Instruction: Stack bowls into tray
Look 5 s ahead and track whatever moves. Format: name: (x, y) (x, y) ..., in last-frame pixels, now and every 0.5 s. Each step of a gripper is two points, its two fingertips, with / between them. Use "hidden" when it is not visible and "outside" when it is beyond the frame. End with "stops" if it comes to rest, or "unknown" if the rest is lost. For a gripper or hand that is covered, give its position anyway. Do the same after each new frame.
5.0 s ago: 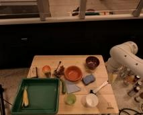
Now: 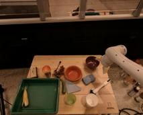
robot's right gripper: (104, 73)/(97, 60) (104, 72)/(96, 60) (104, 73)/(96, 61) (103, 73)/(95, 62) (102, 74)/(93, 63) (101, 75)/(92, 64) (100, 75)/(92, 64) (99, 76)/(91, 65) (98, 75)/(91, 66) (99, 76)/(91, 66) (96, 73)/(93, 69)

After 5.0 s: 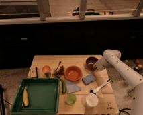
dark purple bowl: (92, 63) (90, 63) (88, 63) (86, 63) (85, 64) (83, 64) (81, 64) (79, 64) (77, 64) (75, 65) (73, 65)
robot's right gripper: (96, 73)/(93, 69) (95, 71)/(95, 70) (96, 70)/(95, 70) (95, 69)/(94, 68) (92, 69)/(91, 68) (88, 69)/(87, 68) (86, 70)/(85, 69) (82, 70)/(81, 70) (80, 71)/(79, 70) (79, 71)/(78, 70) (81, 74)/(75, 68)

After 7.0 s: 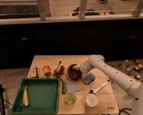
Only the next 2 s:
dark purple bowl: (75, 72) (72, 71) (71, 71) (71, 71) (70, 68)
orange bowl: (74, 73) (72, 73) (71, 73) (70, 73) (69, 69)
robot's right gripper: (82, 79)/(73, 69) (81, 79)/(71, 69) (80, 78)/(70, 68) (79, 78)/(69, 69) (76, 75)/(72, 72)

